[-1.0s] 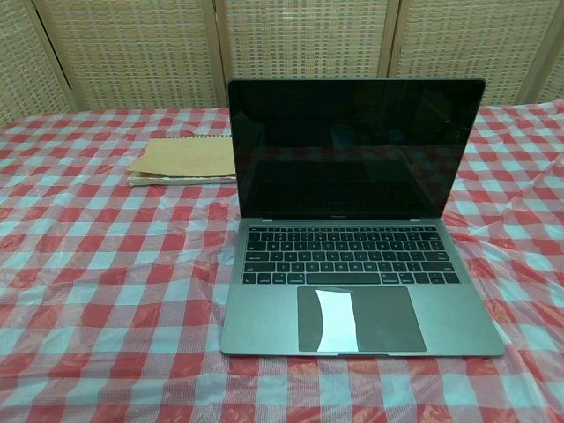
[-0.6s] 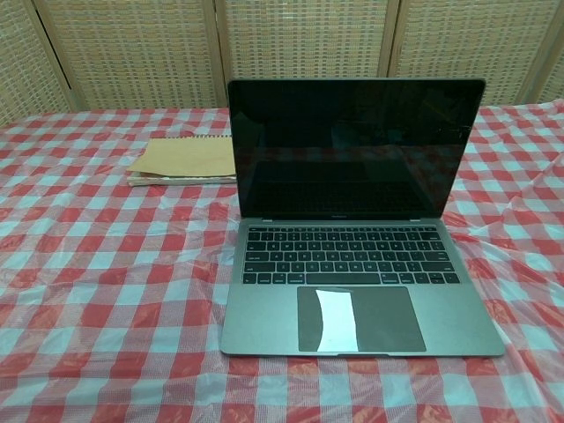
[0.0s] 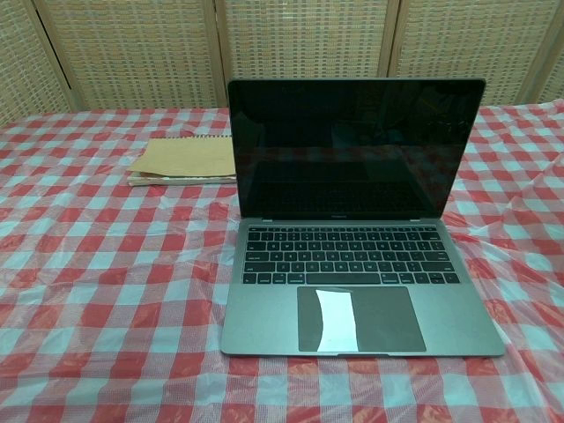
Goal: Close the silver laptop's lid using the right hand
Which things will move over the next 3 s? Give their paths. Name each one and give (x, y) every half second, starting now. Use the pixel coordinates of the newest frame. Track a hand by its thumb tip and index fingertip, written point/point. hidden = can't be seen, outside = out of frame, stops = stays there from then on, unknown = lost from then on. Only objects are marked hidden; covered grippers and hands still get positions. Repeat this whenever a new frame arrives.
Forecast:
silver laptop: (356, 219) (356, 219) (356, 219) (358, 239) (360, 271) (360, 288) (358, 289)
right robot hand: outside (491, 13)/(438, 31) (436, 69)/(401, 82) (429, 101)/(396, 128) (437, 158)/(405, 202) (461, 243)/(434, 286) (486, 290)/(463, 328)

